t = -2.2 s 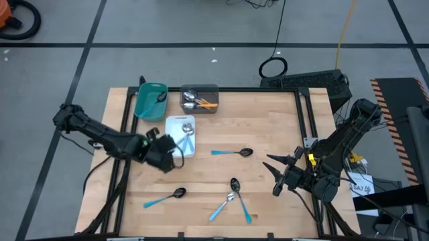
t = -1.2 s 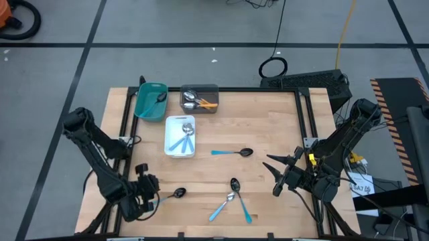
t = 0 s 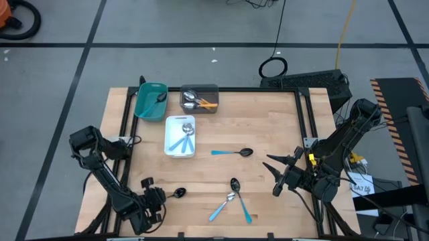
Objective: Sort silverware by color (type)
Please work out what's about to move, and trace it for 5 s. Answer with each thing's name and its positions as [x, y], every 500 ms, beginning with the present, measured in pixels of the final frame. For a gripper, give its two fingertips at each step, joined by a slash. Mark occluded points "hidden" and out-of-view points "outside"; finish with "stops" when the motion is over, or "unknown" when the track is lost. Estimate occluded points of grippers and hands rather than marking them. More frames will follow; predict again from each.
black spoon with teal handle: [166, 197] [166, 197] [166, 197] [167, 197] [171, 192] [180, 182] [189, 172] [191, 149] [183, 118] [170, 100] [156, 92]
robot's left gripper: [163, 195]/[164, 201] [164, 195]/[166, 201] [165, 195]/[167, 200] [166, 197]/[166, 197] [171, 193]/[171, 194] [178, 189]/[178, 189] [189, 173]/[189, 173] [193, 150]/[193, 151] [182, 118]/[182, 118] [165, 95]/[165, 95] [156, 91]/[156, 91]

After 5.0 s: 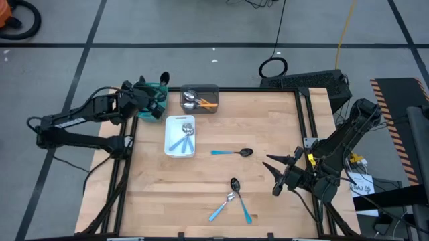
black spoon with teal handle: [156, 92] [155, 93] [153, 95] [153, 98] [153, 100] [152, 102] stops
robot's left gripper: [156, 91]/[156, 91] [155, 92]/[155, 92] [152, 95]/[152, 96] [152, 97]/[152, 97] [151, 98]/[151, 98] [152, 102]/[152, 102] [150, 100]/[152, 102] [152, 97]/[155, 99] [164, 94]/[167, 96] [182, 119]/[185, 122] [192, 146]/[194, 150]

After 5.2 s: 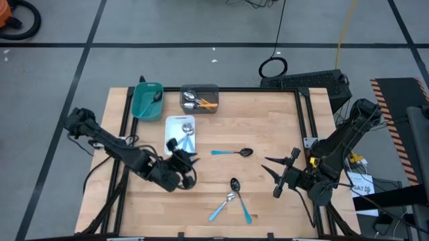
robot's left gripper: [198, 153]/[199, 158] [211, 173]/[213, 178] [220, 214]/[219, 219] [217, 220]/[218, 225] [210, 220]/[211, 224] [222, 214]/[224, 219] [224, 213]/[226, 217] [220, 207]/[222, 211] [221, 207]/[223, 211] [222, 204]/[224, 207] [223, 203]/[224, 206]
robot's right gripper: [262, 164]/[265, 157] [258, 176]/[260, 169] [255, 181]/[256, 174] [253, 190]/[254, 183] [252, 192]/[253, 186] [251, 192]/[253, 185] [253, 195]/[254, 189] stops

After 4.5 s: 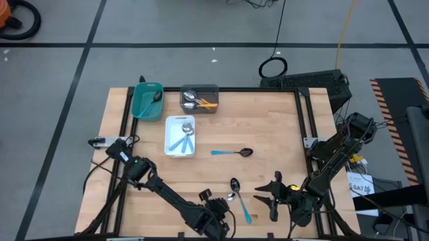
silver spoon with blue handle: [222, 207] [222, 208] [219, 204] [215, 200] [217, 198] [211, 192] [197, 158] [184, 124] [176, 108] [174, 121] [179, 123]
robot's left gripper: [222, 204]/[224, 207] [223, 203]/[224, 206] [219, 201]/[219, 202] [216, 197]/[216, 197] [223, 194]/[223, 194] [212, 194]/[212, 194] [202, 170]/[203, 171] [186, 119]/[186, 120] [171, 107]/[171, 107] [177, 120]/[177, 121] [184, 121]/[184, 121]
robot's right gripper: [254, 195]/[255, 189] [254, 196]/[255, 189] [254, 196]/[255, 189] [253, 196]/[254, 189] [250, 195]/[252, 188] [246, 203]/[247, 196] [245, 200]/[246, 193] [245, 199]/[246, 192] [245, 195]/[246, 188] [243, 192]/[245, 185] [243, 191]/[244, 184]

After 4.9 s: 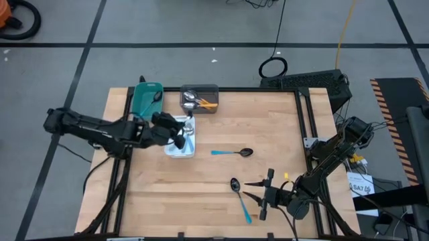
silver spoon with blue handle: [179, 124] [179, 122] [181, 127] [182, 132] [180, 134] [180, 136] [180, 138] stops
robot's left gripper: [184, 123]/[184, 123] [183, 120]/[183, 120] [183, 125]/[184, 125] [183, 130]/[184, 130] [179, 131]/[180, 131] [178, 131]/[180, 131] [181, 130]/[185, 132] [188, 137]/[192, 140] [188, 157]/[191, 161] [192, 162]/[194, 166] [191, 164]/[194, 168]

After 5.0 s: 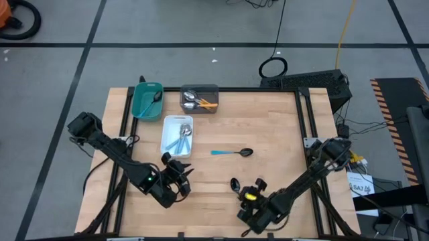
black spoon with teal handle: [241, 199] [240, 198] [240, 198] [241, 197] [242, 193] [243, 181] [245, 175] [247, 174] [249, 179] stops
robot's left gripper: [191, 164]/[194, 168] [191, 167]/[193, 172] [191, 167]/[193, 171] [191, 167]/[193, 171] [191, 167]/[193, 171] [194, 164]/[196, 168] [203, 165]/[206, 173] [225, 171]/[230, 184] [238, 172]/[245, 185] [245, 181]/[250, 195] [247, 180]/[251, 194]
robot's right gripper: [238, 197]/[240, 191] [238, 200]/[242, 195] [237, 193]/[241, 188] [240, 189]/[240, 189] [238, 187]/[238, 187] [237, 174]/[237, 174] [239, 167]/[239, 167] [241, 165]/[241, 165] [242, 170]/[242, 169] [244, 173]/[244, 173] [242, 170]/[242, 170]

